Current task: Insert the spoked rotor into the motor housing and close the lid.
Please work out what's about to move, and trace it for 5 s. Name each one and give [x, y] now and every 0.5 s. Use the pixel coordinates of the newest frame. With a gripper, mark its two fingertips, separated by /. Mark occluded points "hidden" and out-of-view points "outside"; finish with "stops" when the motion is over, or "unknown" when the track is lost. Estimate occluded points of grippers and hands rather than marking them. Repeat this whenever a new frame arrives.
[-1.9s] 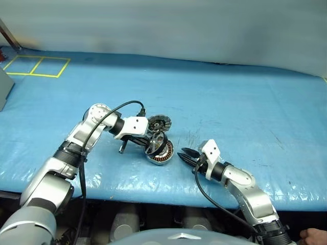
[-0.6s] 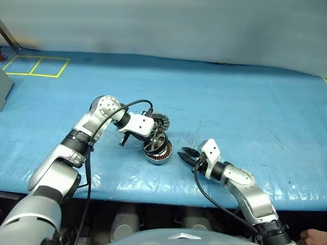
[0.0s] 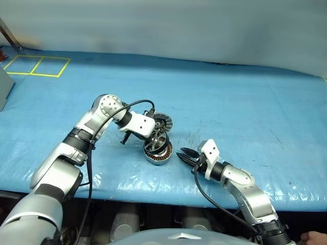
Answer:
spoked rotor: [156, 142] [158, 148] stops
left gripper: [153, 142]/[155, 139] [152, 139]/[155, 136] [144, 147]/[146, 142] [140, 152]/[139, 147] [139, 152]/[138, 148] [139, 152]/[137, 148] [139, 152]/[137, 147] [140, 151]/[138, 147] [140, 151]/[138, 147] [140, 151]/[138, 147] [138, 149]/[136, 145]
right gripper: [176, 153]/[180, 149] [176, 152]/[180, 148] [172, 146]/[176, 141] [156, 145]/[159, 139] [152, 144]/[155, 139] [153, 143]/[155, 140] [152, 143]/[155, 140] [146, 148]/[148, 145] [146, 151]/[148, 149] [150, 147]/[152, 144] [176, 133]/[178, 132]

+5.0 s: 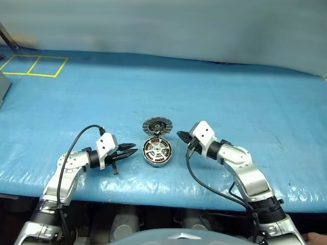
round metal lid: [157, 127] [157, 128] [156, 148] [156, 150] [156, 150] [157, 150] [157, 150] [159, 148] stops
right gripper: [176, 133]/[178, 132] [158, 117]/[160, 115] [157, 144]/[158, 142] [156, 146]/[157, 142] [148, 148]/[154, 137] [148, 151]/[155, 138] [148, 153]/[156, 138] stops

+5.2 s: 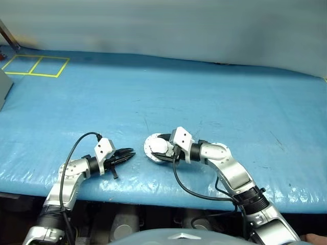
round motor housing: [159, 150] [160, 150] [160, 150] [160, 149] [160, 149] [160, 149] [161, 150] [166, 152] stops
round metal lid: [159, 148] [160, 147] [160, 147] [160, 147] [160, 147] [160, 147] [161, 148] [166, 150] stops
left gripper: [136, 153]/[134, 149] [137, 153]/[135, 149] [137, 154]/[135, 150] [143, 150]/[141, 147] [148, 144]/[147, 142] [153, 139]/[151, 138] [154, 141]/[152, 139] [157, 144]/[155, 143] stops
right gripper: [151, 153]/[157, 136] [151, 153]/[157, 136] [152, 153]/[158, 136] [152, 153]/[158, 136] [152, 153]/[158, 136] [152, 153]/[158, 136] [153, 152]/[160, 135] [157, 145]/[168, 130] [168, 144]/[179, 137] [173, 147]/[181, 146] [173, 149]/[177, 153]

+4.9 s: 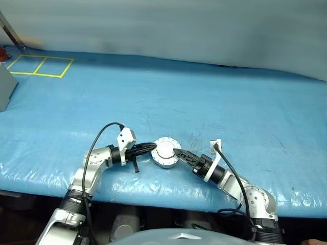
round motor housing: [166, 153] [165, 153] [164, 150] [168, 133] [159, 129] [152, 131] [151, 131] [150, 129] [145, 120] [140, 111] [136, 109]
round metal lid: [166, 151] [165, 151] [163, 149] [168, 132] [159, 128] [152, 130] [151, 130] [150, 128] [145, 119] [140, 109] [136, 106]
left gripper: [157, 145]/[155, 144] [156, 145]/[154, 144] [155, 140]/[153, 139] [152, 136]/[150, 139] [154, 131]/[152, 136] [156, 127]/[153, 134] [157, 125]/[154, 132] [157, 122]/[154, 129] [151, 112]/[149, 120] [145, 102]/[144, 110] [142, 102]/[139, 109]
right gripper: [173, 149]/[177, 153] [174, 151]/[177, 155] [174, 146]/[177, 152] [178, 129]/[179, 135] [171, 125]/[173, 131] [164, 127]/[166, 132] [163, 126]/[166, 132] [164, 126]/[167, 132] [170, 125]/[173, 132] [176, 123]/[179, 131] [181, 125]/[185, 130]

